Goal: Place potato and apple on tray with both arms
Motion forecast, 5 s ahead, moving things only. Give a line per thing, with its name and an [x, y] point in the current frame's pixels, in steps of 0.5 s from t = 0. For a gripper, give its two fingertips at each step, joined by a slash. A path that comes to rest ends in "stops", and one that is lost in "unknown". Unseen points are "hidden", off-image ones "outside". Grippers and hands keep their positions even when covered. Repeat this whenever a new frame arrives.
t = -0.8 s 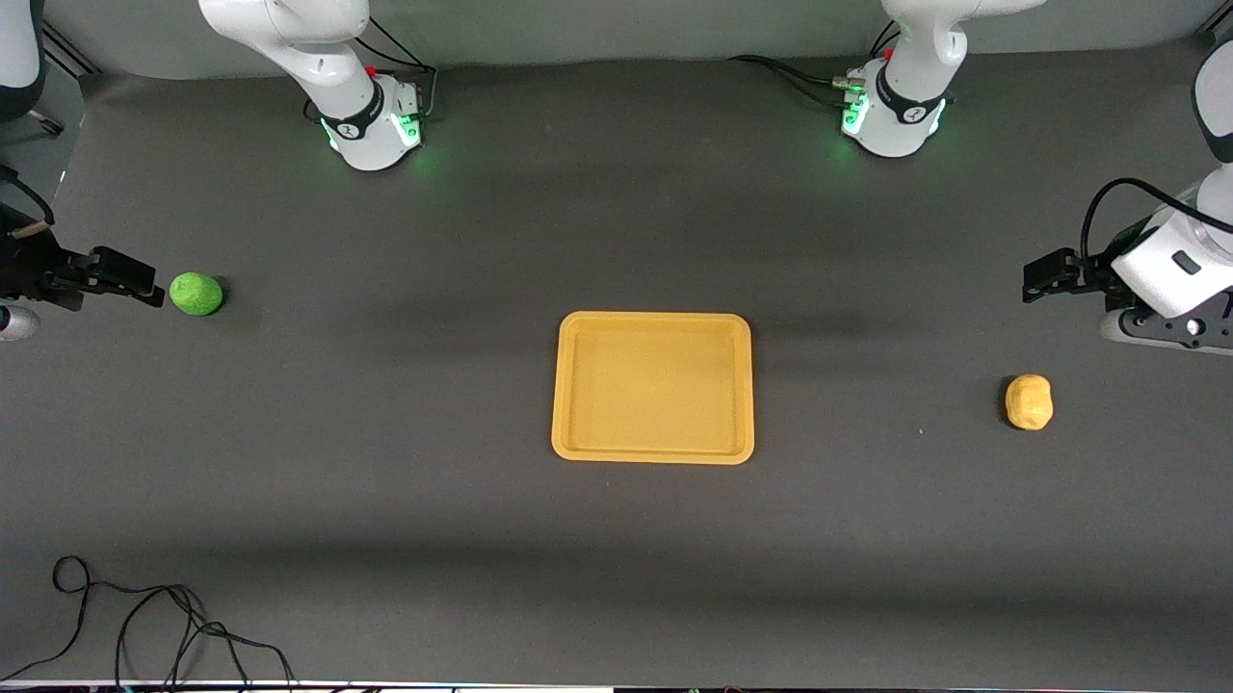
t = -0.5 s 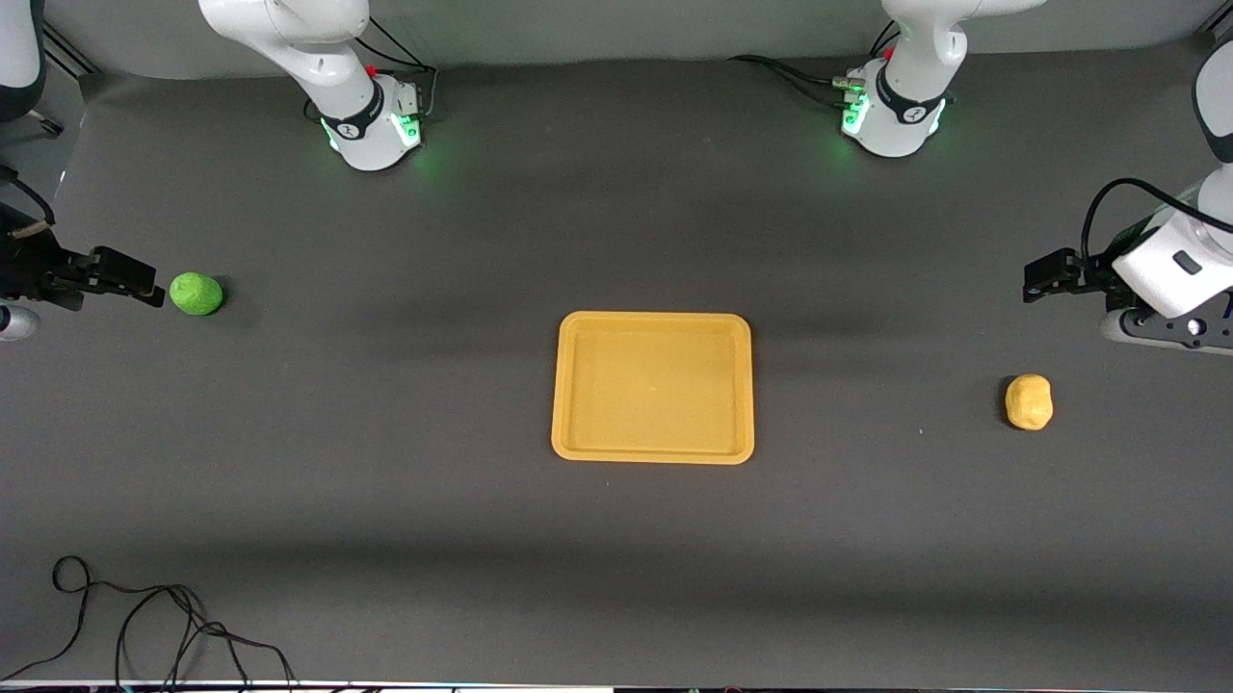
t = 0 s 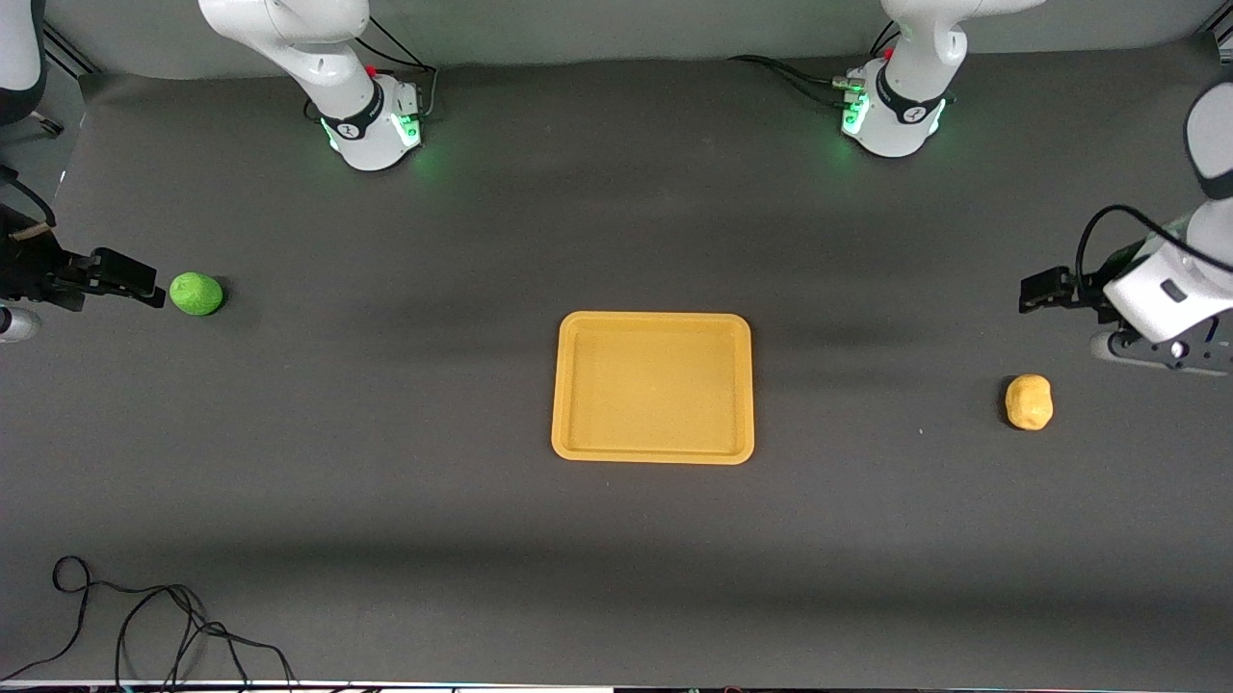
yellow potato: [1029, 402] [1029, 402] [1029, 402] [1026, 401] [994, 390] [896, 386] [794, 391] [722, 395] stops
green apple: [195, 293] [195, 293] [195, 293] [195, 293] [195, 293] [195, 293] [195, 293] [195, 293] [195, 293] [187, 306] [179, 320]
robot's left gripper: [1024, 308]/[1097, 318] [996, 377]/[1056, 388] [1004, 398]/[1060, 412] [995, 407]/[1041, 420] [1016, 384]/[1050, 392] [867, 397]/[903, 399] [731, 401]/[764, 399] [708, 398]/[751, 396] [708, 407]/[760, 404] [831, 391]/[892, 386] [983, 359]/[1052, 357]
robot's right gripper: [84, 303]/[159, 301] [86, 304]/[160, 301] [86, 304]/[160, 301] [74, 305]/[149, 301] outside/[15, 266] outside/[33, 180] [42, 219]/[96, 215] [121, 264]/[170, 261] [160, 287]/[203, 283] [168, 296]/[209, 291] [162, 323]/[194, 317]

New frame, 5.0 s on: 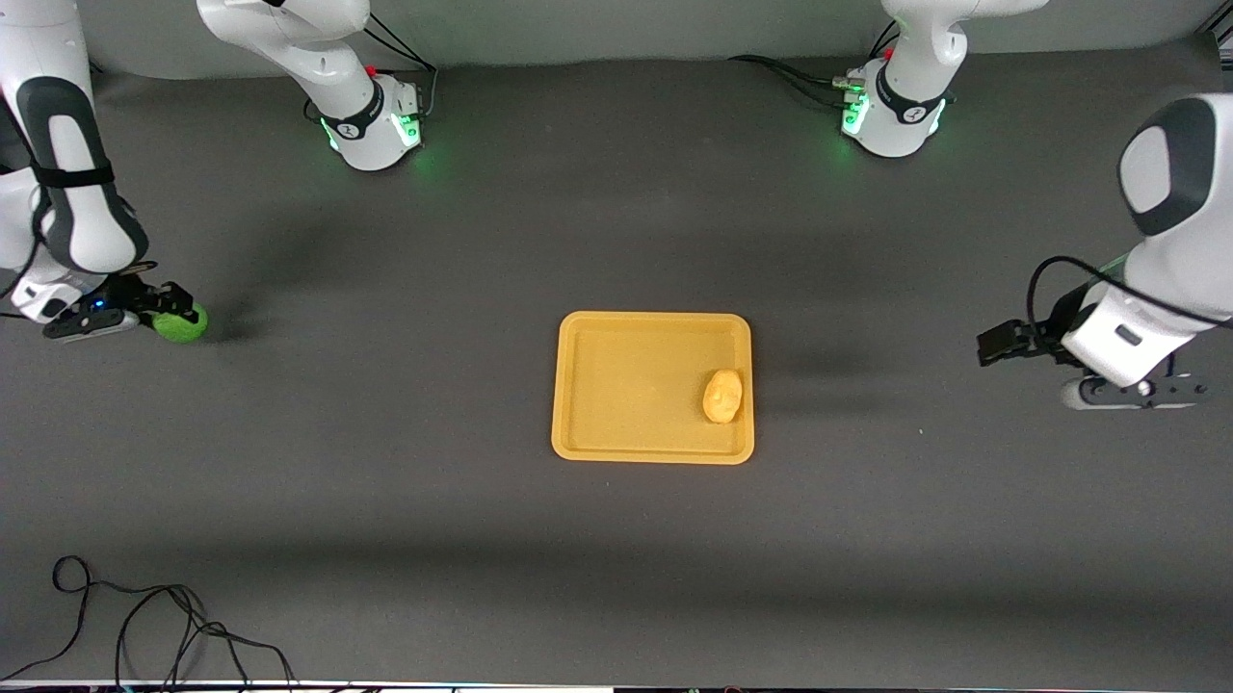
green apple: [179, 320] [56, 323] [138, 358] [394, 357] [595, 338] [640, 371] [644, 395] stops
robot's left gripper: [983, 359]/[1052, 357] [1031, 314]/[1111, 317] [1029, 308]/[1110, 313] stops
robot's right gripper: [162, 323]/[194, 317] [34, 331]/[74, 321] [99, 370]/[146, 359] [375, 363]/[422, 362] [582, 331]/[625, 338] [618, 365]/[656, 374] [621, 399]/[657, 406] [618, 397]/[663, 406] [602, 362]/[660, 376] [437, 319]/[506, 334] [238, 304]/[310, 312]

